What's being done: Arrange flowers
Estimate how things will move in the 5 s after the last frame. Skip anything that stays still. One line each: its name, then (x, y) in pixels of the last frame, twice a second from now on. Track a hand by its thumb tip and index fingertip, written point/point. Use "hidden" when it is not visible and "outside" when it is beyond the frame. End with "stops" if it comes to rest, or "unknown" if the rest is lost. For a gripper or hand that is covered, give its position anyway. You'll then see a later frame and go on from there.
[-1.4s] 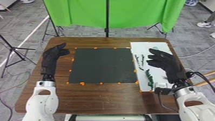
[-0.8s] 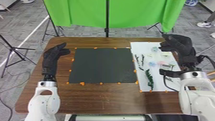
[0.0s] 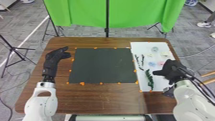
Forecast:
green leafy fern sprig: (149, 79) (149, 79) (149, 79) (150, 79) (149, 75) (149, 65) (133, 64) (107, 67) (97, 70) (90, 72) (89, 72)
left black-gloved robot hand: (68, 47)/(71, 54) (69, 48)/(71, 55) (70, 49)/(72, 56) (70, 49)/(73, 56) (70, 49)/(73, 56) (69, 49)/(72, 56) (64, 52)/(67, 59) (58, 59)/(60, 65) (63, 56)/(65, 62) (68, 52)/(69, 58) (69, 51)/(71, 57)
right black-gloved robot hand: (153, 73)/(164, 67) (151, 77)/(159, 72) (149, 81)/(155, 77) (150, 84)/(153, 81) (151, 81)/(153, 79) (151, 72)/(153, 69) (135, 69)/(137, 66) (108, 72)/(110, 68) (97, 74)/(99, 70) (88, 75)/(92, 72) (87, 75)/(90, 72)

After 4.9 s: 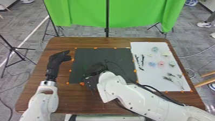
green leafy fern sprig: (90, 72) (88, 73) (86, 74) (84, 75) (84, 75) stops
left black-gloved robot hand: (69, 51)/(71, 57) (70, 51)/(72, 57) (70, 51)/(73, 57) (71, 51)/(73, 58) (70, 52)/(72, 59) (69, 53)/(72, 60) (65, 55)/(68, 62) (58, 58)/(61, 64) (50, 61)/(55, 67) (50, 63)/(55, 69) (52, 63)/(57, 69)
right black-gloved robot hand: (87, 75)/(91, 72) (86, 76)/(90, 73) (85, 76)/(89, 73) (84, 77)/(87, 74) (85, 79)/(86, 72) (85, 80)/(84, 71) (100, 73)/(100, 63) (128, 60)/(133, 51) (155, 46)/(166, 38) (171, 59)/(182, 53) (173, 77)/(182, 71)

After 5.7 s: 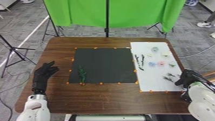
branching sprig with pale buds: (174, 80) (175, 80) (157, 68) (126, 65) (106, 70) (103, 70) (100, 71) (97, 72) stops
right black-gloved robot hand: (175, 84)/(181, 79) (178, 83)/(182, 81) (161, 72)/(165, 70) (130, 71)/(133, 69) (109, 76)/(111, 73) (106, 76)/(107, 73) (103, 76)/(104, 72) (100, 77)/(102, 73) (100, 76)/(98, 66) (96, 81)/(92, 73) (99, 80)/(95, 71)

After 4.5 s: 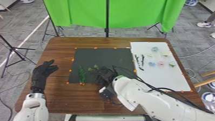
dark green forked sprig: (140, 63) (140, 63) (140, 63) (140, 63) (140, 63) (140, 63) (140, 63) (140, 63) hidden hidden (131, 55)
right black-gloved robot hand: (96, 81)/(92, 73) (99, 80)/(95, 71) (102, 79)/(98, 70) (103, 78)/(99, 70) (104, 79)/(101, 70) (107, 72)/(102, 65) (122, 57)/(129, 51) (128, 57)/(137, 52) (134, 60)/(140, 57) (141, 63)/(144, 61) (139, 60)/(141, 57)

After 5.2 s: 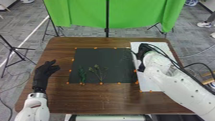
dark green forked sprig: (131, 55) (126, 60) (121, 64) (119, 67) (119, 70) (115, 72) (113, 73) (113, 73) (113, 73) (114, 73) (115, 73)
right black-gloved robot hand: (137, 58)/(140, 56) (130, 64)/(132, 61) (122, 70)/(124, 66) (118, 73)/(120, 70) (119, 76)/(119, 70) (119, 76)/(116, 68) (115, 78)/(107, 70) (112, 79)/(103, 72) (112, 78)/(104, 72) (112, 75)/(105, 68) (112, 73)/(106, 66)

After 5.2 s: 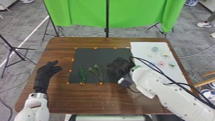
light blue flower: (152, 64) (152, 64) (152, 64) (152, 64) (152, 64) hidden (152, 64) (152, 64) (152, 64) (152, 65) (142, 59)
right black-gloved robot hand: (113, 73)/(107, 66) (106, 71)/(99, 64) (111, 79)/(103, 73) (114, 80)/(106, 74) (116, 80)/(108, 74) (118, 67)/(111, 62) (143, 57)/(151, 51) (148, 63)/(155, 58) (150, 64)/(155, 61) (151, 66)/(155, 64) (142, 60)/(144, 58)

